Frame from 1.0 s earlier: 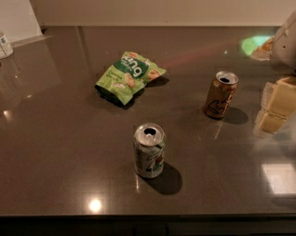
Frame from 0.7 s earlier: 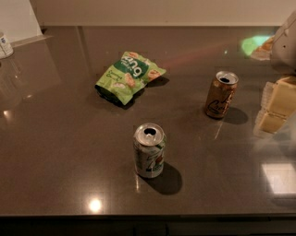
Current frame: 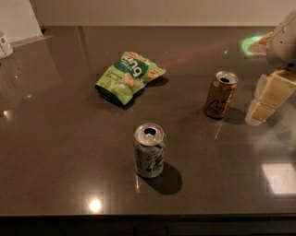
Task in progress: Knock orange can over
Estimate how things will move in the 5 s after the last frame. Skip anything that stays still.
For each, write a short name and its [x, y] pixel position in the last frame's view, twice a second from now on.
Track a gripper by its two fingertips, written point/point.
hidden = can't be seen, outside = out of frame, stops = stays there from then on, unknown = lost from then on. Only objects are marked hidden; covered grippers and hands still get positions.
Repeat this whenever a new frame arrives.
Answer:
orange LaCroix can: [221, 95] [221, 95] [221, 95] [221, 95] [221, 95] [221, 95] [222, 94] [224, 93] [226, 92] [230, 93] [229, 96]
robot gripper: [251, 122]/[249, 49] [246, 115]/[247, 49] [241, 108]/[246, 49] [236, 110]/[242, 56] [231, 111]/[239, 60] [224, 110]/[231, 65] [221, 106]/[228, 68] [220, 102]/[226, 71] [220, 97]/[225, 74] [223, 100]/[224, 77] [223, 103]/[222, 80]

